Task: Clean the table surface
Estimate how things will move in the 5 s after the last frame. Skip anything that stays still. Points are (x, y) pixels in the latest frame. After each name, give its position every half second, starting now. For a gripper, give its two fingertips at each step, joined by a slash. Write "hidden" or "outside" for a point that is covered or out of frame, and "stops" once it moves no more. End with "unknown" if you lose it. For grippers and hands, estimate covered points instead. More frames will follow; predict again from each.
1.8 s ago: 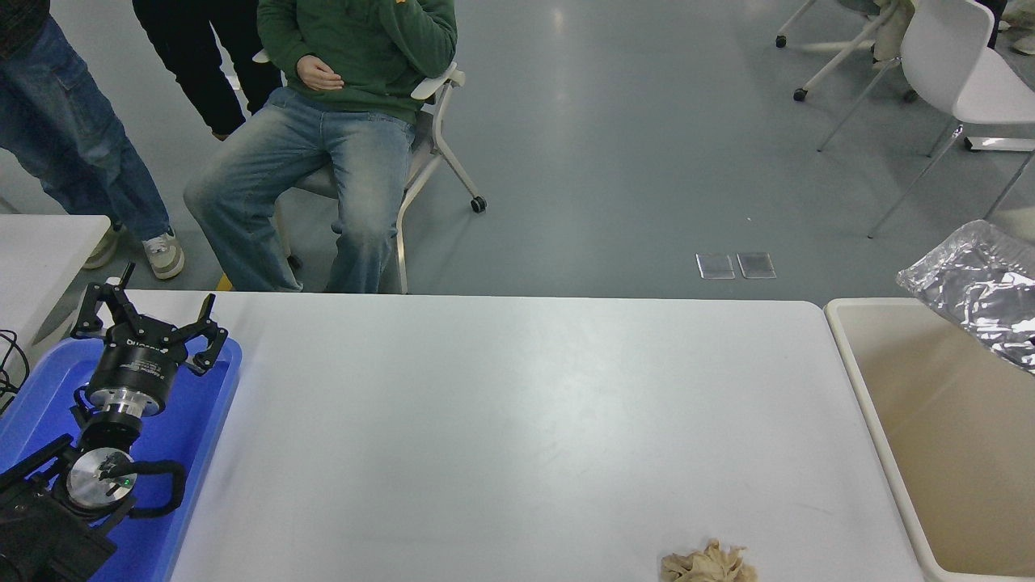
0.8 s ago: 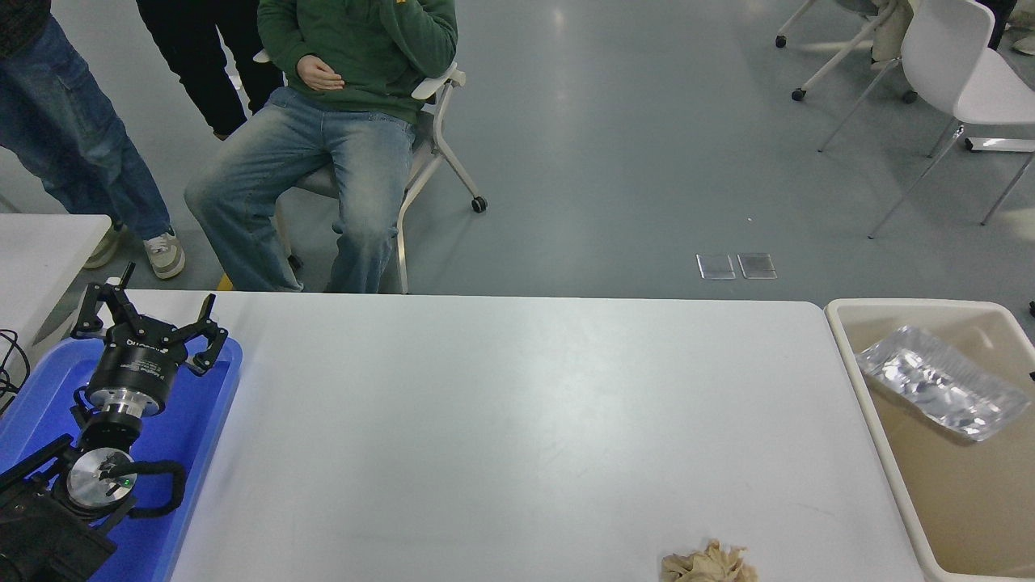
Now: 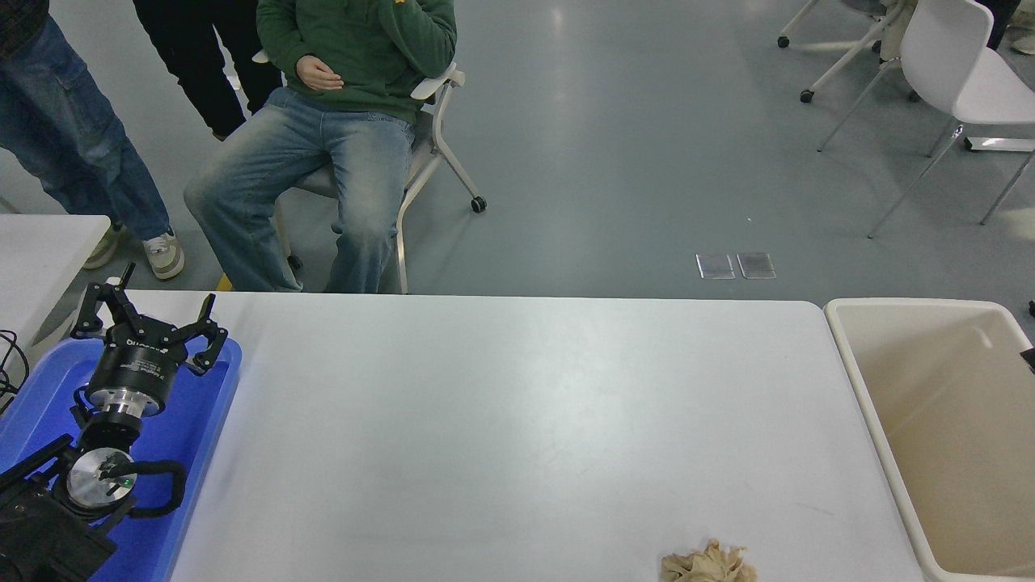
robot's right gripper: outside outside (1033, 297)/outside (986, 233)/(1001, 294) (901, 184)/(908, 245) (817, 164)/(821, 227) (750, 178)/(748, 241) (734, 200)/(707, 263) (746, 228)/(694, 278) (758, 256)/(697, 294) (760, 255)/(698, 291)

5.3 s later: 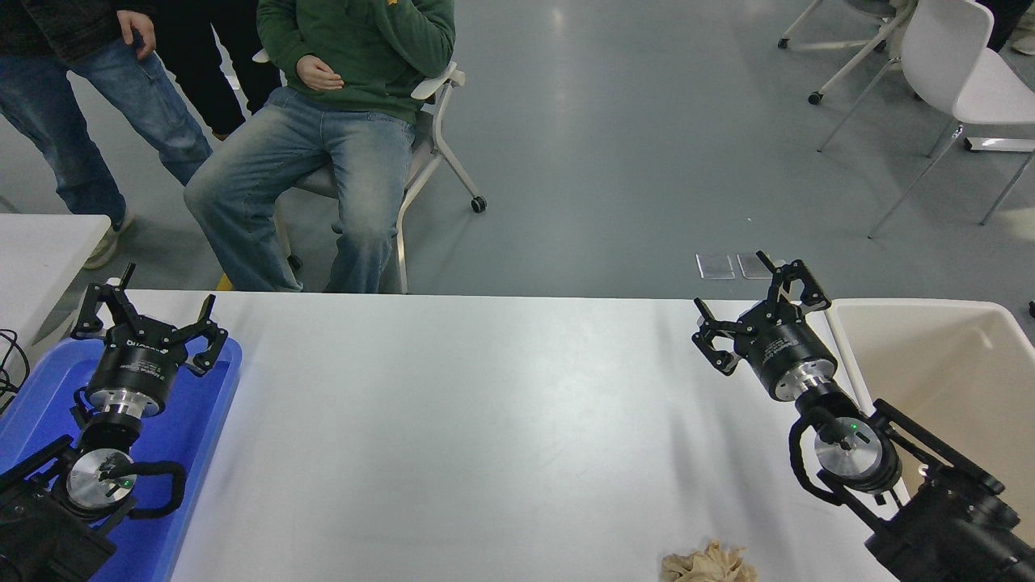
robot's right gripper: (763, 251)/(703, 291) (778, 258)/(740, 312) (787, 291)/(789, 343) (792, 399)/(829, 423) (783, 494)/(829, 492) (767, 571)/(816, 554) outside/(772, 579) outside/(744, 575) outside/(731, 568) outside/(709, 575) outside

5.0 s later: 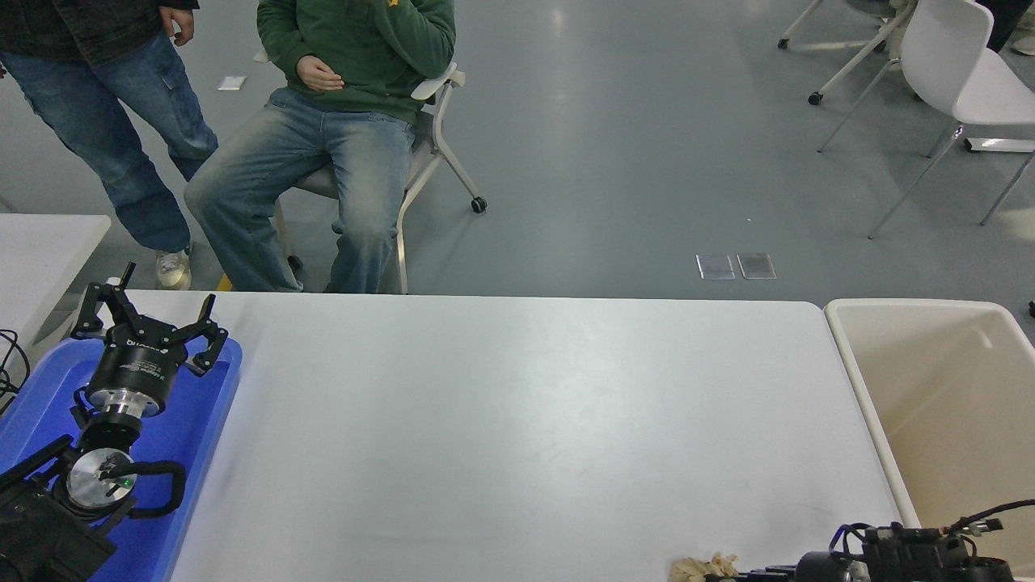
crumpled brown paper ball: (703, 577) (721, 563) (779, 439) (820, 346) (841, 301) (862, 269) (898, 226) (948, 217) (1002, 237) (1029, 275) (1033, 330)
robot's right gripper: outside (721, 568)/(721, 568) (783, 425)/(783, 425) (827, 323)/(827, 323) (849, 287)/(849, 287) (860, 271)/(860, 271) (901, 217)/(901, 217) (965, 185)/(965, 185) (1021, 217)/(1021, 217) outside outside

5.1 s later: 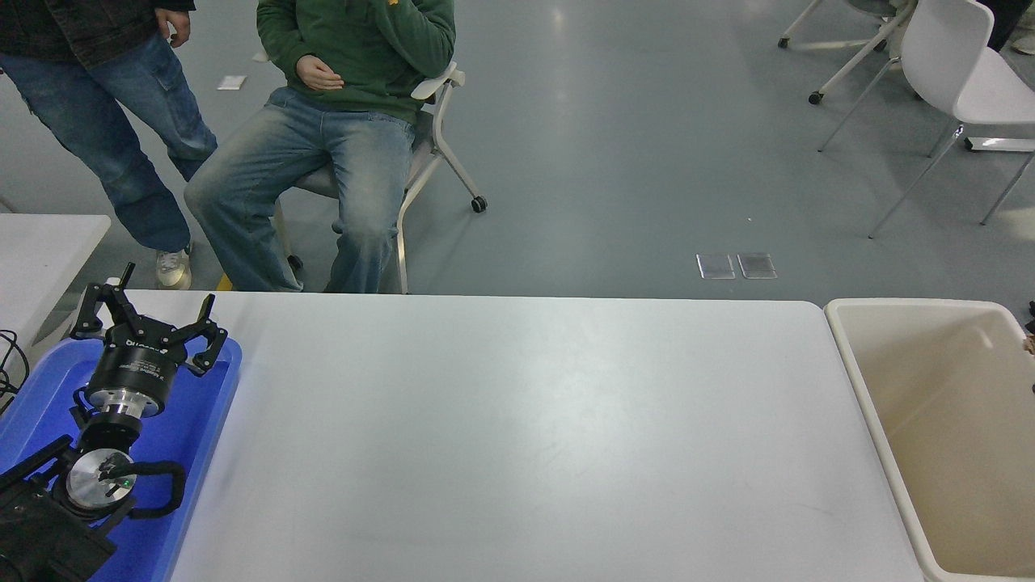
crumpled brown paper ball: (1033, 344) (1031, 370) (978, 422) (906, 483) hidden hidden hidden hidden hidden hidden hidden
robot's right gripper: outside outside (1029, 339)/outside (1018, 325)/outside (937, 293)/(953, 353) (857, 258)/(846, 317) (804, 243)/(775, 299) (730, 242)/(684, 289) (694, 244)/(644, 286) (693, 238)/(647, 285) (724, 222)/(674, 269)

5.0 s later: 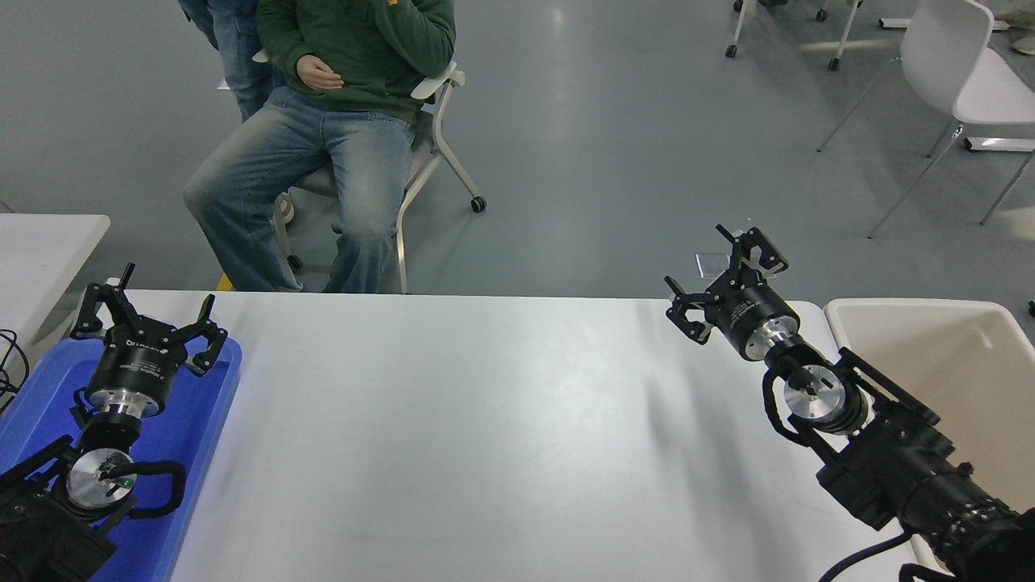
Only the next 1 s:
robot's right gripper: (725, 222)/(675, 269) (744, 224)/(693, 271) (751, 227)/(702, 276)

